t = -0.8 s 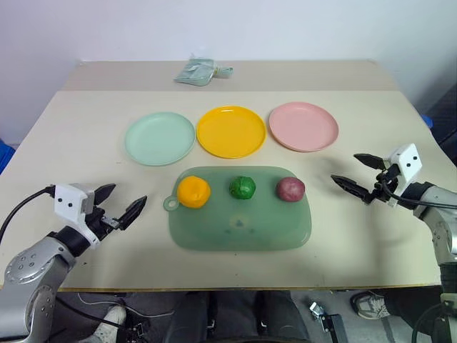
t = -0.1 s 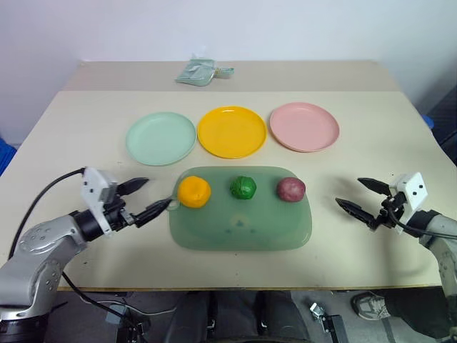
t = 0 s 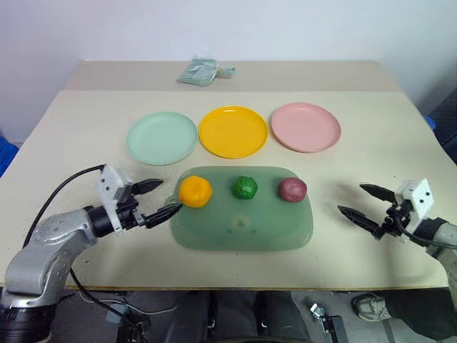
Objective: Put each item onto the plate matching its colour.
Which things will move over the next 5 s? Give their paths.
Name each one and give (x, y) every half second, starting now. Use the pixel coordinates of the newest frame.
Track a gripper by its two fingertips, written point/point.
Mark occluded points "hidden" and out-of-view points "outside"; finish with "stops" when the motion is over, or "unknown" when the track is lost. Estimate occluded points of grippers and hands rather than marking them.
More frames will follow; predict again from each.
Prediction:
yellow-orange fruit: (195, 191) (197, 187) (214, 131) (223, 124) (226, 135) (225, 135) (226, 135) (224, 135) (222, 135) (220, 136) (216, 136)
green round vegetable: (244, 188) (246, 188) (251, 188) (251, 187) (251, 187) (252, 177) (196, 147) (157, 128) (156, 126) (154, 127) (150, 128)
purple-red round fruit: (292, 189) (293, 190) (299, 192) (300, 191) (300, 191) (300, 191) (300, 192) (298, 191) (296, 191) (298, 153) (303, 126)
left gripper: (164, 181)/(183, 204) (190, 175)/(205, 202) (206, 126)/(224, 141) (212, 107)/(233, 120) (234, 146)/(246, 171) (245, 167)/(250, 189) (187, 142)/(198, 152) (140, 127)/(162, 131) (181, 161)/(199, 182) (210, 177)/(227, 207) (199, 171)/(223, 193)
right gripper: (359, 185)/(337, 207) (340, 201)/(318, 227) (325, 189)/(303, 214) (319, 188)/(297, 212) (318, 188)/(296, 213) (319, 190)/(296, 213) (310, 184)/(288, 210) (306, 176)/(285, 202) (303, 177)/(284, 200) (304, 148)/(287, 162) (312, 126)/(293, 133)

